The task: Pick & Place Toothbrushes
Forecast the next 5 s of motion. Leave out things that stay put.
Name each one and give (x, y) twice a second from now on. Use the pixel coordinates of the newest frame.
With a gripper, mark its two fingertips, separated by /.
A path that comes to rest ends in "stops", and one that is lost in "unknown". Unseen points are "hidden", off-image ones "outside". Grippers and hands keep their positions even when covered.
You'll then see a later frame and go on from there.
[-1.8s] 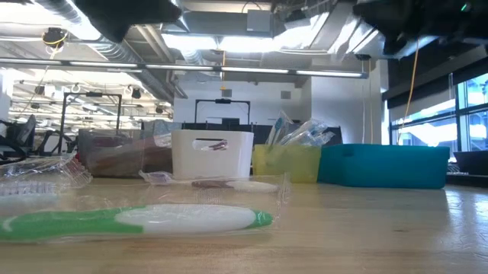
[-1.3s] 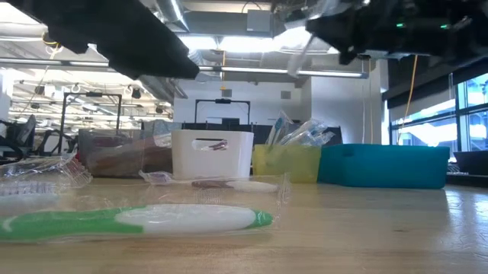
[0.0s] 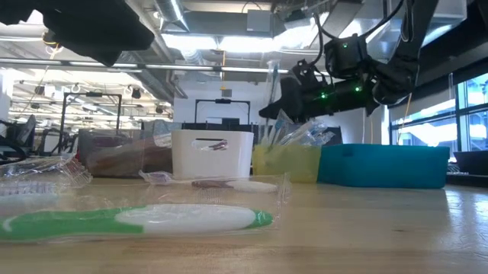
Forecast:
wrapped blue toothbrush: (270, 109) (273, 113) (276, 118) (273, 124) (277, 127) (279, 127) (280, 130) (281, 137) stops
robot's left gripper: (147, 39)/(109, 5) (148, 39)/(111, 6) (148, 39)/(111, 6) (148, 39)/(111, 7) (148, 39)/(111, 7) (148, 39)/(111, 7) (148, 39)/(111, 7) (115, 20)/outside outside (17, 151)/outside (33, 158)/(5, 140)
robot's right gripper: (259, 114)/(260, 115) (258, 120)/(262, 122) (259, 125)/(267, 126) (259, 118)/(269, 116) (275, 125)/(285, 123) (280, 121)/(289, 121) (294, 83)/(297, 91) (330, 7)/(314, 38) (359, 28)/(336, 57) (346, 15)/(326, 43) (342, 12)/(324, 37)

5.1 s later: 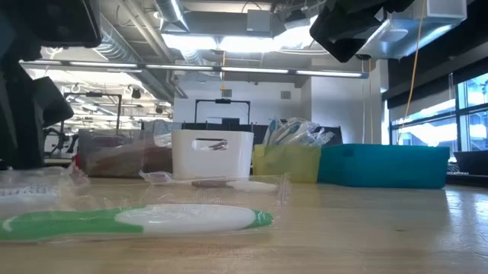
wrapped purple toothbrush: (23, 191) (17, 199) (26, 193) (30, 194) (32, 194) (50, 66) (153, 11) (175, 44) (196, 77) (218, 110) (218, 126)
robot's left gripper: (31, 168)/(2, 152) (21, 193)/outside (16, 234)/outside (20, 236)/(1, 237) (20, 222)/(17, 222) (140, 34)/(139, 33) outside (253, 17)/(253, 17) (242, 75)/(243, 74) (244, 91)/(245, 91) (244, 110)/(244, 110)
robot's right gripper: (340, 11)/(323, 35) (337, 11)/(323, 31) (338, 8)/(322, 32) (337, 10)/(323, 30) (334, 13)/(325, 28) outside/(313, 6) outside outside outside outside outside

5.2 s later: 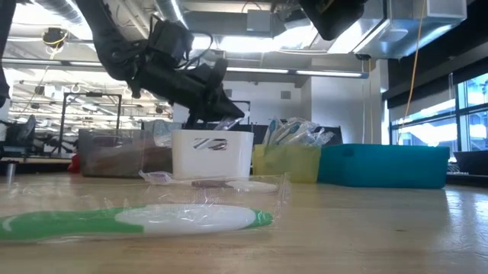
wrapped purple toothbrush: (218, 132) (223, 141) stops
robot's left gripper: (243, 118)/(244, 117) (241, 123)/(246, 116) (246, 79)/(249, 68) outside outside outside outside outside outside outside outside
robot's right gripper: outside outside outside outside outside (148, 50)/(126, 88) (111, 86)/(110, 106) (116, 78)/(120, 86) (136, 173)/(142, 161) (154, 272)/(160, 238) (171, 267)/(173, 262)

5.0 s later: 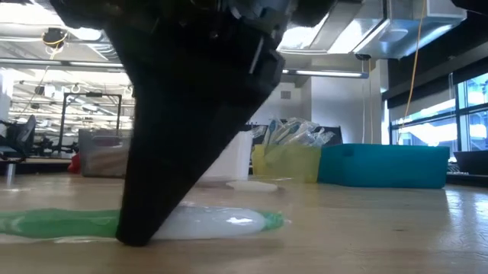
wrapped green toothbrush: (128, 223) (339, 117) (332, 41) (373, 74) (368, 117) hidden hidden hidden hidden hidden hidden
robot's left gripper: outside (122, 20)/(116, 3) (123, 40)/(118, 26) (140, 73)/(137, 66) (169, 95)/(169, 92) (194, 98)/(194, 96) (197, 105)/(197, 104) (196, 116)/(190, 117) (200, 163)/(191, 165) (195, 186)/(185, 189) (193, 194)/(188, 196)
robot's right gripper: (171, 267)/(173, 262) (378, 126)/(376, 125) (332, 33)/(333, 33) (393, 84)/(394, 84) (365, 119)/(366, 119) (373, 156)/(374, 156) (358, 142)/(371, 142) (338, 107)/(351, 112) (337, 101)/(344, 105) (327, 95)/(333, 98) (324, 91)/(330, 96)

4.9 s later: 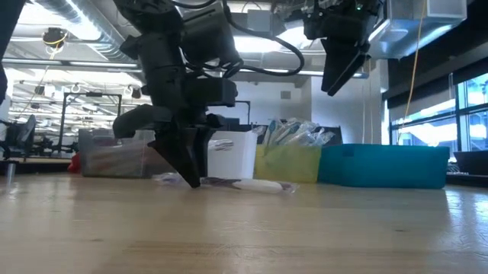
wrapped purple and white toothbrush: (224, 183) (221, 183) (226, 126) (242, 78) (223, 120) (218, 129) (221, 137) stops
robot's left gripper: (195, 193)/(188, 196) (190, 191)/(189, 192) (201, 137)/(201, 137) (234, 82)/(234, 82) (225, 120)/(226, 120) (217, 133)/(218, 133) (215, 137)/(219, 135) (219, 122)/(226, 118) (206, 71)/(210, 66) (184, 55)/(184, 54) (140, 29)/(140, 29)
robot's right gripper: (324, 91)/(329, 96) (324, 91)/(330, 96) (324, 91)/(330, 96) (320, 90)/(330, 93) (333, 68)/(338, 72) (335, 62)/(341, 69) (333, 58)/(337, 68) (319, 48)/(324, 62) (296, 51)/(301, 64) (291, 9)/(285, 31) outside

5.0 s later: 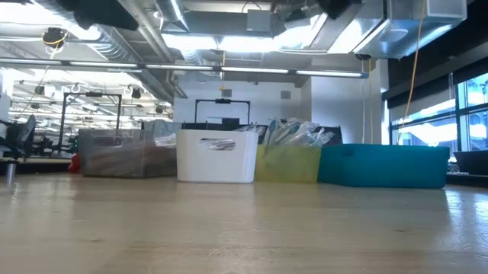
robot's left gripper: (140, 29)/(140, 29) (114, 38)/(114, 38) (110, 37)/(110, 37) (110, 48)/(109, 48) (126, 62)/(126, 62) (138, 80)/(138, 80) (138, 95)/(138, 94) stops
robot's right gripper: outside outside outside (391, 33)/(391, 33) (383, 49)/(383, 49) (395, 38)/(395, 38) (415, 45)/(414, 46) (420, 57)/(412, 59) (423, 54)/(411, 59) (438, 15)/(420, 22) (441, 14)/(419, 23)

